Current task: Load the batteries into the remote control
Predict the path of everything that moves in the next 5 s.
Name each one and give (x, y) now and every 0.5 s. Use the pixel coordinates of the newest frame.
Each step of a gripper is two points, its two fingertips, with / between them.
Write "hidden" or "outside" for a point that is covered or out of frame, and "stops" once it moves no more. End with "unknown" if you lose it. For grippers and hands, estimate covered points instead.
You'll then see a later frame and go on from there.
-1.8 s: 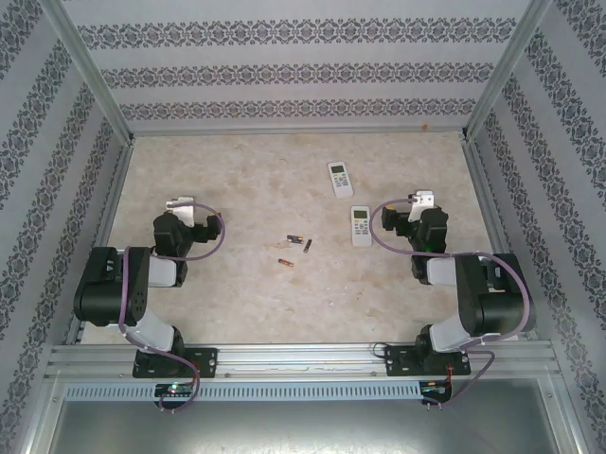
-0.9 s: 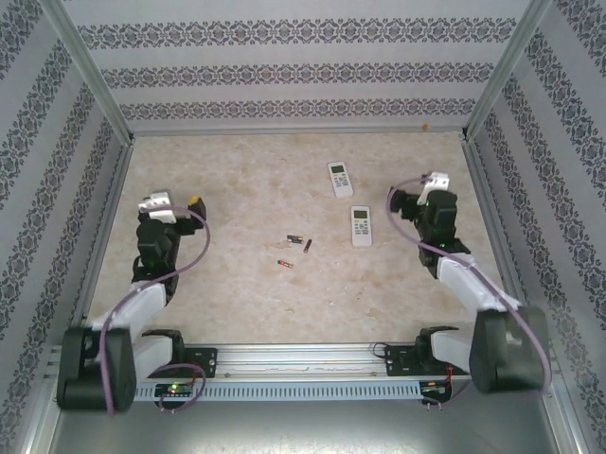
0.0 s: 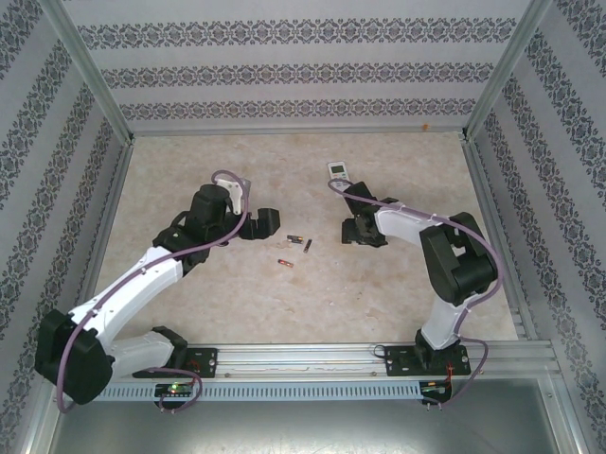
white remote control: (361, 226) (319, 216) (294, 225) (280, 225) (276, 209) (272, 177) (255, 169) (251, 173) (252, 173) (249, 167) (254, 173)
white battery cover: hidden hidden hidden hidden hidden hidden (264, 190) (261, 195) (263, 196) (290, 208) (332, 225)
robot's left gripper: (248, 214)/(277, 216) (270, 215)/(292, 206) (288, 213)/(294, 209) (269, 213)/(272, 210) (252, 216)/(262, 202) (234, 153)/(246, 142) (250, 146)/(250, 143) (246, 153)/(247, 152) (248, 153)/(249, 152) (240, 146)/(242, 144) (243, 150)/(244, 149)
robot's right gripper: (351, 237)/(372, 238) (318, 231)/(332, 230) (290, 241)/(303, 238) (269, 242)/(289, 222) (271, 230)/(275, 225) (275, 179)/(278, 179) (252, 172)/(254, 174) (256, 184)/(258, 187) (262, 187)/(264, 191) (270, 198)/(271, 200) (343, 207)/(345, 209)

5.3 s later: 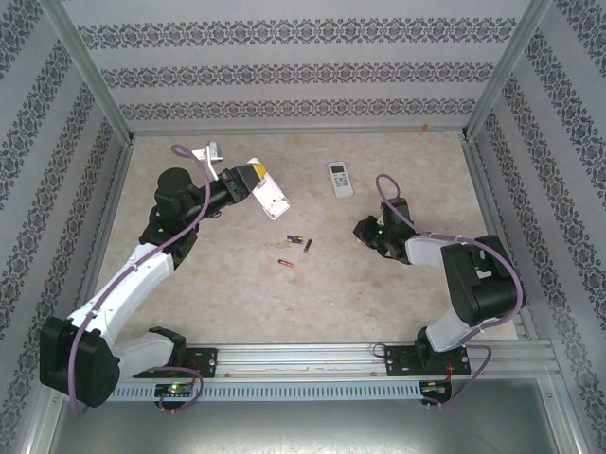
white remote control: (267, 188) (277, 197) (282, 198) (283, 195) (287, 194) (286, 190) (307, 222) (317, 280) (318, 288) stops
robot's left gripper: (262, 170)/(264, 169) (273, 178)/(275, 177) (282, 180)/(284, 179) (282, 180)/(285, 179) (282, 178)/(284, 177) (279, 175)/(285, 174) (224, 183)/(257, 190) (230, 200)/(261, 210) (233, 202)/(264, 213) (239, 205)/(269, 215) (240, 207)/(270, 217)
robot's right gripper: (357, 230)/(359, 232) (375, 206)/(392, 216) (286, 214)/(308, 188) (275, 214)/(292, 191) (275, 206)/(288, 192) (278, 202)/(289, 188) (313, 252)/(314, 235) (323, 293)/(319, 278) (314, 286)/(312, 258) (305, 224)/(323, 225) (303, 241)/(315, 244)

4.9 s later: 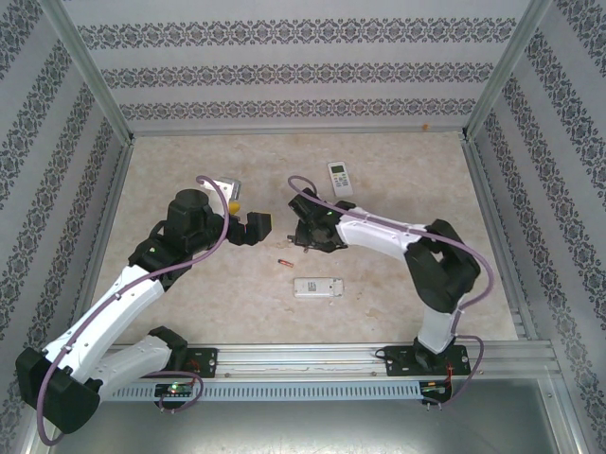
robot's left gripper: (240, 207)/(270, 216) (240, 208)/(269, 217) (240, 208)/(270, 217) (245, 211)/(273, 218) (276, 250)/(299, 253) (276, 249)/(300, 253) (276, 250)/(300, 253) (280, 263)/(300, 263) (286, 292)/(301, 292) (286, 292)/(296, 292) (286, 292)/(295, 292)
robot's right gripper: (303, 239)/(317, 242) (310, 247)/(314, 248) (318, 241)/(318, 241) (324, 255)/(326, 255) (340, 280)/(342, 280) (334, 289)/(336, 289) (332, 292)/(339, 293) (335, 292)/(339, 293) (335, 292)/(338, 292) (336, 289)/(338, 289) (339, 285)/(342, 285)

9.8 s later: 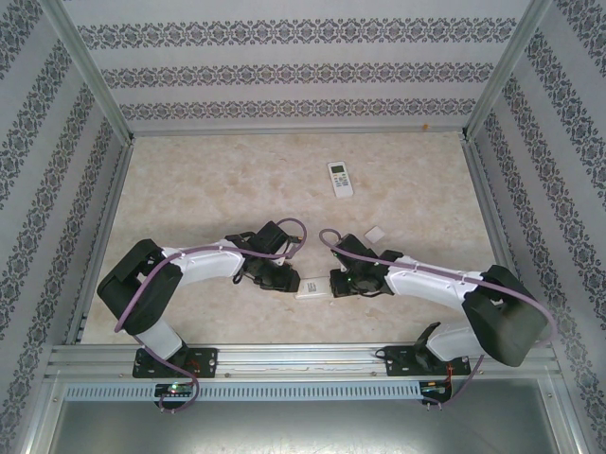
robot's left gripper: (284, 287)/(295, 288) (284, 287)/(295, 288) (284, 287)/(295, 288) (285, 287)/(295, 288) (285, 286)/(296, 288) (280, 281)/(294, 283) (280, 275)/(294, 277) (285, 279)/(298, 280) (285, 279)/(298, 280) (282, 276)/(297, 278) (237, 234)/(264, 235)
robot's right gripper: (335, 286)/(338, 286) (332, 287)/(336, 287) (331, 283)/(339, 285) (335, 285)/(338, 286) (335, 286)/(335, 286) (344, 285)/(352, 288) (343, 288)/(347, 289) (338, 284)/(342, 285) (336, 288)/(338, 288) (336, 284)/(339, 285) (305, 243)/(318, 240)

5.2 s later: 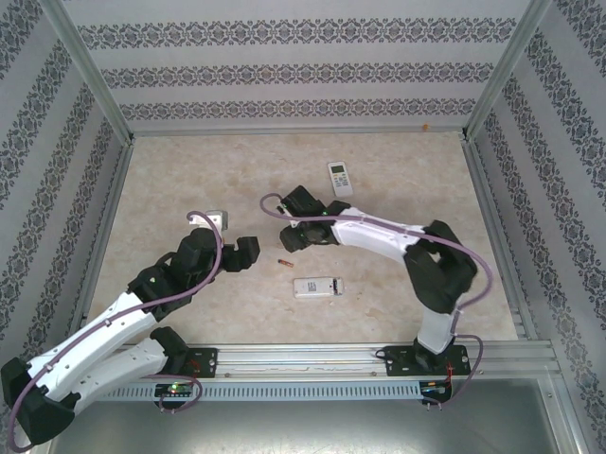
robot's left gripper: (225, 240)/(254, 240) (225, 248)/(255, 248) (226, 249)/(256, 250) (226, 250)/(258, 251) (226, 249)/(258, 250) (227, 249)/(259, 250) (226, 249)/(258, 251) (226, 251)/(258, 252) (254, 261)/(283, 264) (272, 270)/(299, 273) (273, 269)/(300, 272)
robot's right gripper: (289, 241)/(301, 234) (289, 248)/(299, 241) (287, 252)/(296, 246) (288, 245)/(300, 238) (287, 247)/(299, 239) (285, 242)/(299, 234) (287, 244)/(300, 237) (288, 244)/(293, 241) (320, 252)/(322, 251) (341, 281)/(344, 281) (336, 284)/(340, 284)

